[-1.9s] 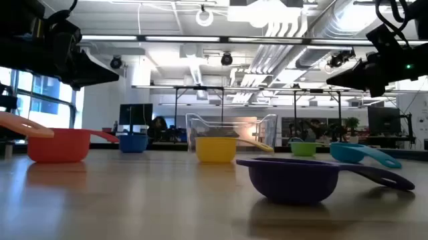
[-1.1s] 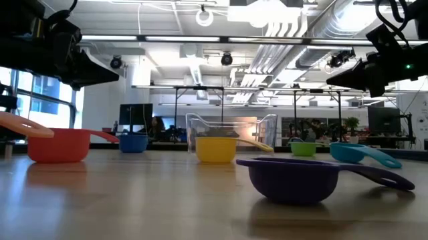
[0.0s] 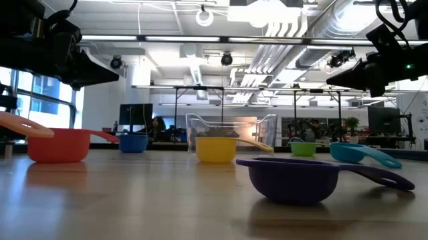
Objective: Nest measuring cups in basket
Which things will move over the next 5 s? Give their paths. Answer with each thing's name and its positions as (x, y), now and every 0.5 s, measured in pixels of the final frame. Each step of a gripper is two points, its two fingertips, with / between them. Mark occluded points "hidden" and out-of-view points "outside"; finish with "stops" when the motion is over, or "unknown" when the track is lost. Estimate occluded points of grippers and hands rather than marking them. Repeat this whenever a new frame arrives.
robot's right gripper: (325, 83)/(325, 83) (325, 83)/(325, 83) (325, 83)/(325, 83) (325, 83)/(325, 83) (325, 83)/(325, 83) (325, 83)/(325, 83) (325, 83)/(325, 83) (323, 79)/(323, 79) (328, 71)/(328, 71) (328, 67)/(328, 67) (328, 67)/(328, 67)

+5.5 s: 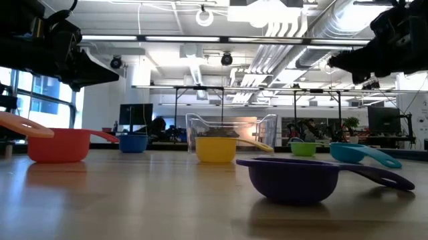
robot's right gripper: (327, 60)/(327, 60) (328, 28)/(328, 28) (334, 8)/(334, 8) (308, 8)/(308, 8) (280, 25)/(281, 29) (250, 71)/(253, 75) (235, 109)/(239, 112) (220, 132)/(224, 134) (221, 139)/(225, 140) (225, 142)/(229, 144) (226, 143)/(228, 144)

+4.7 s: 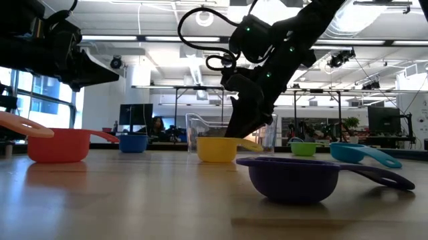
yellow measuring cup: (222, 149) (225, 148) (228, 148) (230, 148) stops
robot's left gripper: (118, 78)/(118, 78) (118, 78)/(118, 78) (118, 78)/(118, 78) (119, 73)/(119, 73) (119, 72)/(119, 72) (118, 73)/(120, 71) (118, 65)/(119, 62) (107, 60)/(109, 56) (93, 75)/(95, 70) (76, 98)/(79, 95) (66, 115)/(69, 113)
robot's right gripper: (225, 142)/(229, 144) (227, 143)/(228, 144) (223, 136)/(223, 136) (230, 141)/(230, 141) (230, 142)/(230, 142) (229, 142)/(232, 142) (224, 130)/(227, 130) (216, 118)/(220, 121) (211, 112)/(215, 116) (213, 112)/(216, 116) (217, 114)/(220, 118)

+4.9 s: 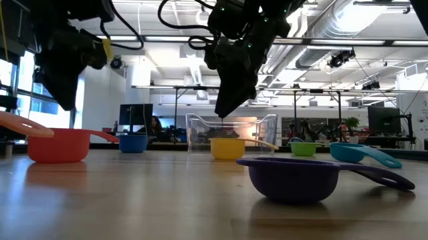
red measuring cup: (63, 144) (63, 144) (63, 144) (63, 144) (56, 133) (47, 119) (15, 28) (6, 41) (10, 68) (10, 114) (10, 123)
robot's left gripper: (69, 111)/(72, 109) (61, 121)/(64, 119) (56, 129)/(58, 129) (54, 139)/(56, 139) (54, 139)/(54, 139) (53, 117)/(53, 117) (29, 48)/(28, 48) outside outside outside outside

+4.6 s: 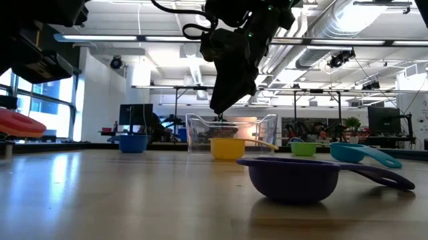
robot's left gripper: outside outside (97, 88)/(94, 87) (126, 102)/(125, 102) (137, 112)/(137, 112) (141, 118)/(141, 119) (134, 134)/(133, 134) (132, 134)/(132, 134) (132, 132)/(131, 133) (141, 133)/(140, 134) (140, 131)/(139, 131)

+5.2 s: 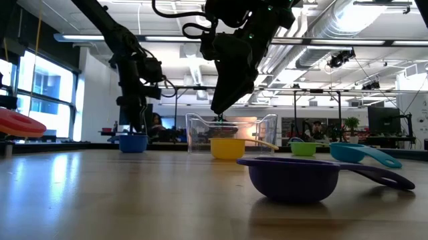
dark blue measuring cup: (132, 143) (132, 143) (132, 143) (132, 143) (132, 143) (132, 143) (132, 143) (131, 143) (125, 124) (108, 93) (96, 88)
robot's left gripper: (139, 131)/(138, 132) (139, 131)/(138, 132) (141, 131)/(140, 132) (140, 134)/(139, 134) (140, 134)/(139, 134) (141, 134)/(140, 134) (136, 142)/(135, 142) (134, 144)/(134, 144) (129, 129)/(129, 129) (110, 100)/(110, 100) (93, 100)/(93, 100)
robot's right gripper: (213, 111)/(216, 114) (213, 111)/(216, 114) (213, 111)/(216, 114) (212, 111)/(215, 114) (212, 111)/(215, 114) (212, 111)/(215, 114) (212, 111)/(215, 114) (212, 111)/(215, 114) (212, 111)/(215, 114) (212, 108)/(216, 113) (213, 98)/(216, 105)

